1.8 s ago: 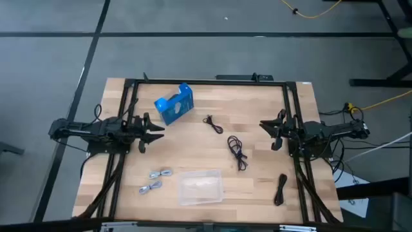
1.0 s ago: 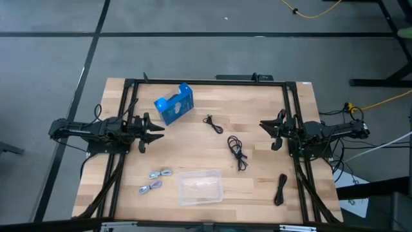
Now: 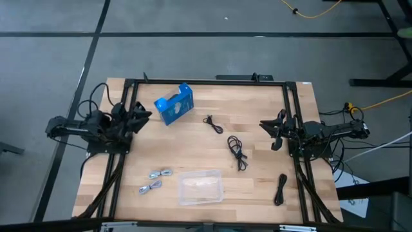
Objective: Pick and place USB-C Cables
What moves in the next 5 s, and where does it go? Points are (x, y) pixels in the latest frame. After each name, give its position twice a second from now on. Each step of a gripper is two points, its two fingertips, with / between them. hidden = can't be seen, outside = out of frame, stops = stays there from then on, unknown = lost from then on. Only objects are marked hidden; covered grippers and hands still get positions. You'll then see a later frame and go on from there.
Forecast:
robot's left gripper: (152, 113)/(149, 119) (179, 141)/(176, 147) (177, 163)/(177, 168) (161, 171)/(163, 177) (162, 174)/(164, 180) (163, 172)/(164, 178) (164, 170)/(166, 177) (166, 171)/(168, 177) (159, 181)/(160, 187) (155, 183)/(157, 189) (152, 186)/(155, 191)
robot's right gripper: (260, 125)/(260, 122) (260, 125)/(260, 122) (260, 125)/(260, 122) (260, 125)/(260, 122) (260, 125)/(260, 122) (272, 124)/(271, 121) (267, 118)/(267, 115) (256, 128)/(257, 126) (254, 131)/(255, 129) stops

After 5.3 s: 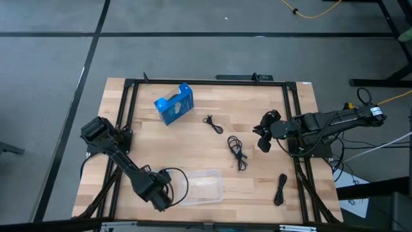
robot's left gripper: (153, 185)/(156, 191) (163, 176)/(165, 181) (155, 169)/(158, 175) (159, 162)/(162, 168) (161, 159)/(164, 165) (163, 160)/(166, 166) (164, 161)/(167, 166) (164, 161)/(167, 167) (165, 162)/(168, 168) (160, 172)/(161, 178) (161, 173)/(163, 179)
robot's right gripper: (253, 131)/(254, 129) (241, 138)/(242, 136) (232, 115)/(233, 112) (226, 120)/(227, 117) (215, 120)/(216, 118) (215, 119)/(217, 117) (213, 121)/(215, 118) (211, 125)/(213, 122) (212, 128)/(214, 125) (212, 127)/(212, 126) (207, 130)/(208, 128)

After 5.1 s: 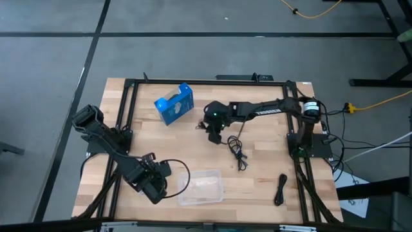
small black coiled cable: (207, 127) (221, 159) (214, 169) (206, 180) (199, 191) stops
robot's left gripper: (161, 173)/(163, 179) (167, 169)/(169, 176) (169, 168)/(171, 174) (169, 167)/(171, 173) (171, 167)/(173, 173) (175, 164)/(177, 170) (164, 179)/(166, 185) (156, 168)/(159, 174) (159, 162)/(162, 168) (163, 160)/(166, 166) (155, 150)/(157, 156)
robot's right gripper: (206, 132)/(207, 131) (225, 166)/(224, 164) (214, 190)/(213, 188) (209, 190)/(205, 185) (240, 162)/(239, 156) (268, 157)/(268, 152) (269, 154)/(270, 149) (265, 153)/(266, 148) (263, 149)/(264, 145) stops

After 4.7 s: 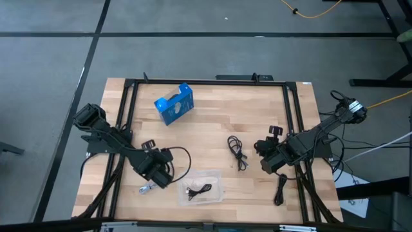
white coiled cable: hidden (160, 173) hidden (160, 173) hidden hidden hidden hidden hidden (190, 165) (194, 169)
robot's left gripper: (159, 155)/(161, 160) (159, 154)/(161, 160) (158, 169)/(160, 174) (162, 164)/(165, 170) (165, 170)/(167, 176) (161, 169)/(163, 175) (160, 170)/(162, 175) (158, 168)/(160, 174) (160, 167)/(161, 168) (175, 159)/(175, 160) (203, 181)/(203, 183)

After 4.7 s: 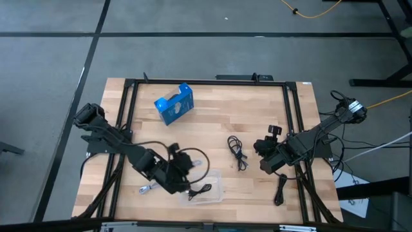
white coiled cable: (190, 165) (197, 171) (203, 177) stops
white coiled cable: (150, 187) (150, 187) (150, 187) hidden hidden hidden hidden hidden hidden (180, 165) (199, 175)
robot's left gripper: (194, 165)/(195, 166) (204, 180)/(204, 184) (195, 191)/(195, 195) (179, 186)/(179, 190) (155, 183)/(156, 187) (149, 183)/(150, 187) (148, 183)/(149, 186) (154, 178)/(155, 182) (161, 172)/(162, 172) (173, 161)/(173, 162) (201, 183)/(201, 185)

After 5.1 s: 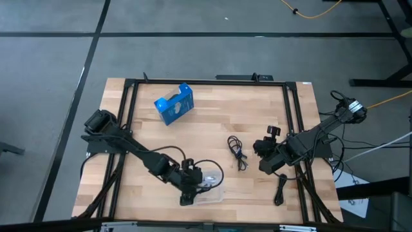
robot's left gripper: (199, 185)/(199, 188) (200, 184)/(200, 188) (202, 181)/(202, 185) (202, 180)/(202, 185) (204, 176)/(204, 181) (192, 159)/(193, 164) (191, 156)/(192, 161) (193, 153)/(194, 157) stops
robot's right gripper: (259, 149)/(260, 144) (259, 149)/(260, 144) (259, 149)/(260, 144) (259, 149)/(260, 144) (257, 149)/(259, 145) (264, 165)/(265, 161) (281, 173)/(280, 168) (287, 181)/(285, 176) (283, 186)/(282, 181) (291, 196)/(290, 192) (284, 193)/(282, 189)

